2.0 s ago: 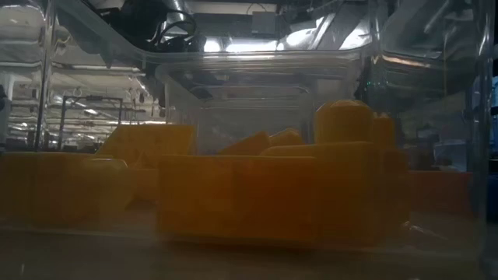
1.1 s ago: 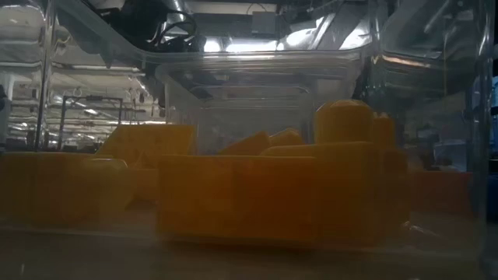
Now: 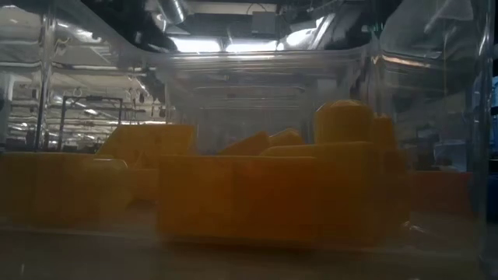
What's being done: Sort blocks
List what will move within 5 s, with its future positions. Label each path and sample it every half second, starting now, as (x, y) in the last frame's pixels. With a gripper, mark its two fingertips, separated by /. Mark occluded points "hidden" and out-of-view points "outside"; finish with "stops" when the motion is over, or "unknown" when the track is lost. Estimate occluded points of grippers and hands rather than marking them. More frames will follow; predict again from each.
yellow studded block: hidden (319, 11) (307, 10) (296, 8) (286, 8) (220, 54) (131, 124) stops
robot's left gripper: (173, 60)/(178, 49) (124, 92)/(128, 75) (39, 114)/(51, 99) (40, 118)/(51, 103) (18, 124)/(26, 110) (26, 149)/(31, 139) (19, 161)/(22, 153) (24, 168)/(26, 159) (22, 170)/(22, 163) (24, 158)/(24, 158) (25, 104)/(25, 103)
robot's right gripper: (340, 88)/(340, 89) outside outside outside outside outside outside outside outside outside outside

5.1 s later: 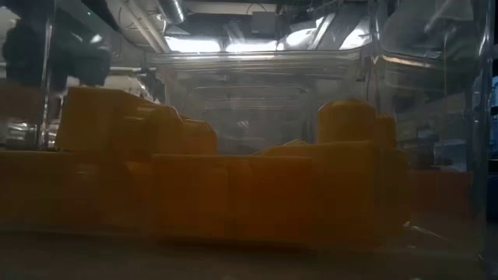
clear plastic bin: (237, 132) (237, 132) (237, 132) (237, 132) (237, 132) (237, 132) (237, 132) (236, 133) (234, 135) (231, 137) (230, 138)
yellow studded block: (131, 125) (131, 125) (131, 125) (128, 125) (128, 125) (128, 125) (128, 125) (124, 125) (116, 123) (108, 122) (103, 121)
orange studded block: (22, 105) hidden hidden (219, 113) (316, 103) (310, 102) (310, 102) (312, 99) (317, 92) (322, 84) (325, 80)
robot's left gripper: (31, 89)/(31, 89) outside outside outside outside outside outside outside outside outside outside
robot's right gripper: outside (460, 3)/(432, 20) (464, 3)/(437, 21) outside/(475, 13) (494, 58)/(466, 81) (488, 116)/(471, 136) (476, 137)/(460, 156) (482, 162)/(463, 182) (446, 186)/(438, 197) (415, 158)/(414, 159) (442, 66)/(442, 67)

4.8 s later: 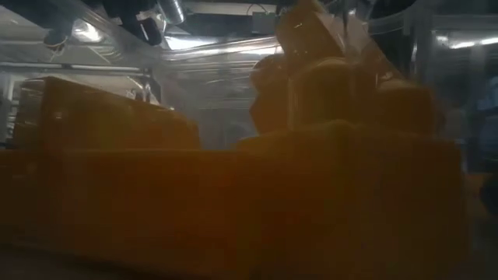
clear plastic bin: (230, 138) (230, 138) (230, 138) (230, 138) (230, 138) (230, 138) (230, 138) (229, 137) (227, 135) (225, 133) (222, 131)
yellow studded block: (103, 121) (103, 121) (103, 121) (103, 121) (103, 121) (103, 121) (103, 121) (108, 122) (123, 123) (137, 123) (152, 126)
orange studded block: (325, 80) (325, 80) (325, 80) (325, 80) (325, 80) (325, 80) (325, 80) (326, 83) (328, 89) (330, 95) (344, 106)
red block: hidden hidden (358, 9) hidden hidden hidden hidden hidden hidden hidden (283, 151)
robot's left gripper: outside outside outside outside outside outside outside outside outside (58, 42)/(27, 9) (61, 107)/(31, 89)
robot's right gripper: (437, 81)/(437, 81) (469, 41)/(469, 41) outside (335, 19)/(335, 20) (297, 30)/(297, 43) (291, 16)/(291, 36) (288, 20)/(290, 35) outside outside (305, 15)/(307, 36) outside/(306, 14)

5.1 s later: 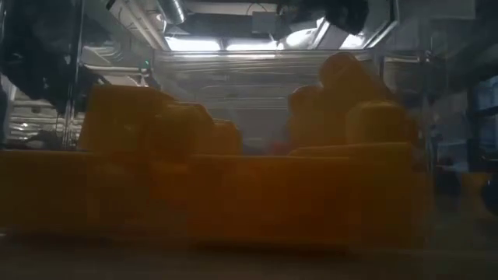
robot's left gripper: (69, 112)/(38, 96) (63, 151)/(24, 139) (60, 193)/(21, 188) (56, 192)/(31, 189) (15, 122)/outside outside (176, 15)/(177, 6) (216, 80)/(220, 76) (217, 93)/(226, 85) stops

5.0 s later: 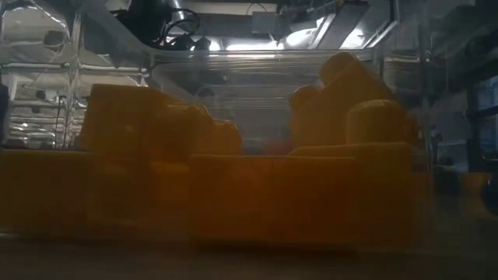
robot's left gripper: (216, 94)/(226, 85) (216, 94)/(226, 85) (216, 94)/(225, 85) (216, 95)/(226, 85) (215, 97)/(225, 87) (213, 102)/(223, 93) (213, 102)/(223, 92) (212, 86)/(221, 76) (175, 33)/(167, 4) (18, 19)/outside outside
robot's right gripper: outside outside outside outside outside/(474, 41) outside/(496, 138) outside outside outside outside outside

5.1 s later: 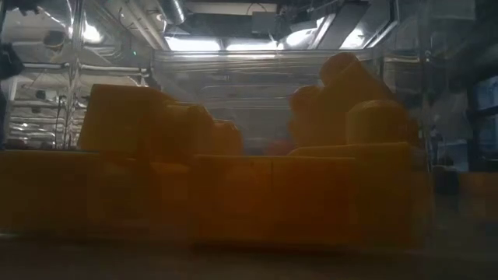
robot's left gripper: outside outside outside outside outside outside outside outside (204, 23)/(208, 18) (224, 73)/(231, 71) (224, 86)/(235, 79)
robot's right gripper: outside (287, 18)/(287, 19) (255, 76)/(258, 77) (249, 101)/(255, 102) (250, 101)/(256, 103) (254, 98)/(258, 104) (322, 46)/(315, 61) (364, 23)/(356, 34) (485, 5)/(450, 33) outside outside

